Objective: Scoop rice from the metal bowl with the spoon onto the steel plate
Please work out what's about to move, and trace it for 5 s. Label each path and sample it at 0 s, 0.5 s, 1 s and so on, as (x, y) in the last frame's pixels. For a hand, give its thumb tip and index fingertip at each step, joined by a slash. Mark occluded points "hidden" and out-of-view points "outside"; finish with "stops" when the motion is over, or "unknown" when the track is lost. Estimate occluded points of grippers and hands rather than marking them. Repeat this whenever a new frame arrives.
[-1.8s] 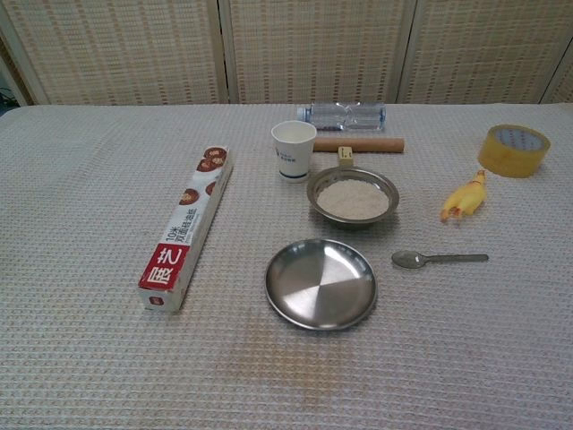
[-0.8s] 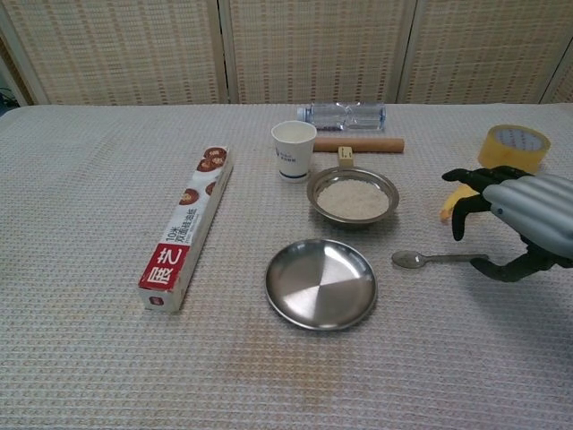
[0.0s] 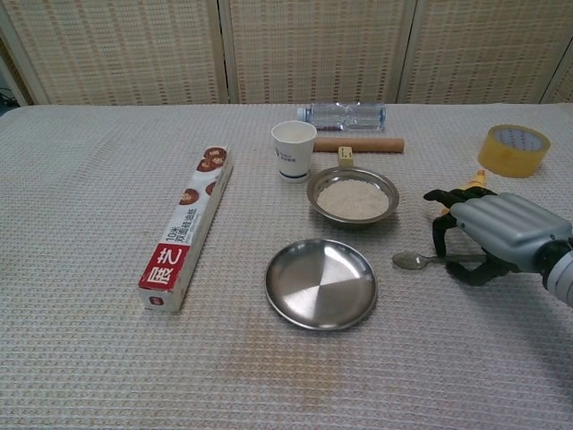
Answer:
translucent grey plastic spoon: (438, 260) (438, 260) (438, 260) (439, 262) (442, 259) (456, 244) (466, 248) (463, 229) (464, 223) (447, 178) (413, 158)
five-fingered robot hand: (448, 265)/(441, 255) (445, 266)/(441, 256) (447, 263)/(440, 254) (446, 265)/(440, 257) (448, 262)/(443, 255) (463, 248)/(459, 240) (472, 251)/(468, 243) (471, 233)/(467, 225) (472, 227)/(469, 218) (456, 181)/(452, 173) (422, 159)/(418, 152)

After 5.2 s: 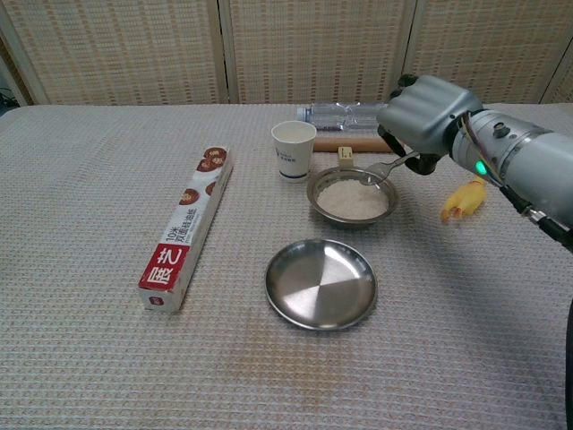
translucent grey plastic spoon: (399, 161) (384, 178) (387, 188) (403, 175) (386, 131) (351, 110) (321, 115) (307, 97) (310, 87) (295, 119) (367, 219)
five-fingered robot hand: (407, 161)/(403, 155) (389, 179)/(384, 173) (393, 190)/(388, 184) (410, 178)/(406, 171) (391, 133)/(389, 127) (354, 113)/(353, 107) (327, 116)/(323, 109) (314, 99)/(308, 93) (315, 90)/(308, 86) (301, 122)/(296, 115) (377, 221)/(370, 213)

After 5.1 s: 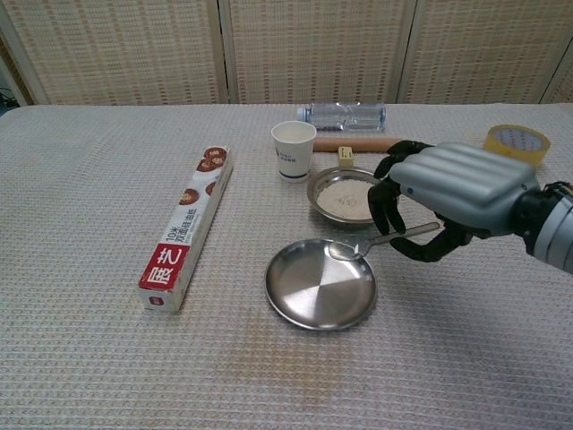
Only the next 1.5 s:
translucent grey plastic spoon: (381, 239) (340, 275) (307, 270) (307, 270)
five-fingered robot hand: (392, 241)/(385, 233) (352, 274)/(346, 266) (367, 274)/(307, 193) outside

